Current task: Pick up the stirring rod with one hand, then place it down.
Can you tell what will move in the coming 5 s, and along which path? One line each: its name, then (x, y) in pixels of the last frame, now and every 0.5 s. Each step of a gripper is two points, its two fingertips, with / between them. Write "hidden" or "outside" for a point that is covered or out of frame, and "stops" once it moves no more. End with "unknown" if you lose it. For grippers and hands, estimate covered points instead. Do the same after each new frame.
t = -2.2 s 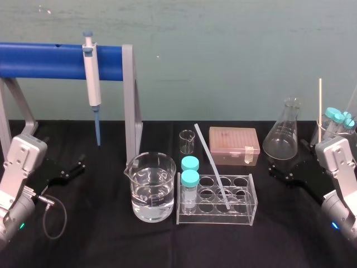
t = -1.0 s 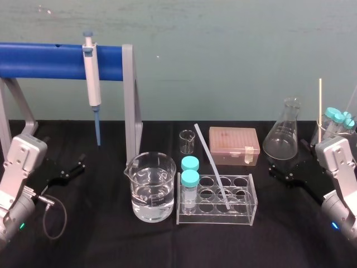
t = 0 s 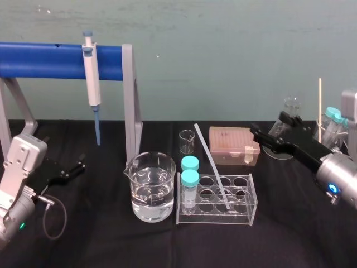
translucent white stirring rod: (213, 166) (213, 166) (213, 166) (213, 166) (213, 166) (213, 166) (214, 164) (214, 152) (224, 136) (242, 102) (254, 87)
robot's right gripper: (251, 126)/(279, 116) (202, 122)/(224, 110) (182, 139)/(203, 126) (181, 144)/(203, 130) (183, 141)/(200, 131) (189, 138)/(196, 134) (193, 137)/(195, 136) (196, 124)/(198, 122) (210, 110)/(213, 108) (241, 48)/(244, 47) (247, 52)/(250, 51)

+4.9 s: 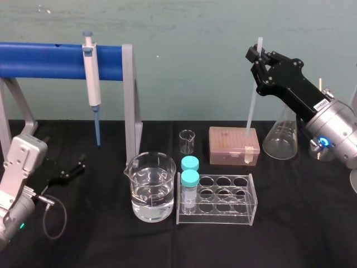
translucent white stirring rod: (254, 86) (254, 92) (253, 95) (253, 96) (252, 97) (251, 98) (251, 99) (249, 102) (242, 113) (231, 133) (227, 145)
robot's right gripper: (247, 51)/(250, 49) (246, 57)/(249, 55) (245, 60)/(247, 59) (244, 62)/(247, 60) (243, 63)/(246, 61) (242, 63)/(244, 62) (242, 64)/(244, 62) (241, 66)/(244, 64) (232, 81)/(234, 80) (221, 104)/(223, 102) (215, 115)/(217, 113)

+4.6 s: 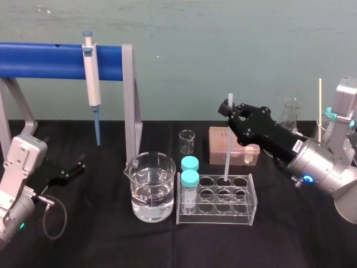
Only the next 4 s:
translucent white stirring rod: (229, 137) (226, 147) (225, 154) (224, 160) (222, 165) (216, 166) stops
robot's right gripper: (219, 106)/(221, 104) (215, 117)/(216, 115) (212, 129)/(214, 128) (210, 136)/(212, 134) (208, 136)/(213, 132) (202, 139)/(216, 128) (226, 118)/(252, 105) (263, 141)/(294, 135) (263, 139)/(294, 134)

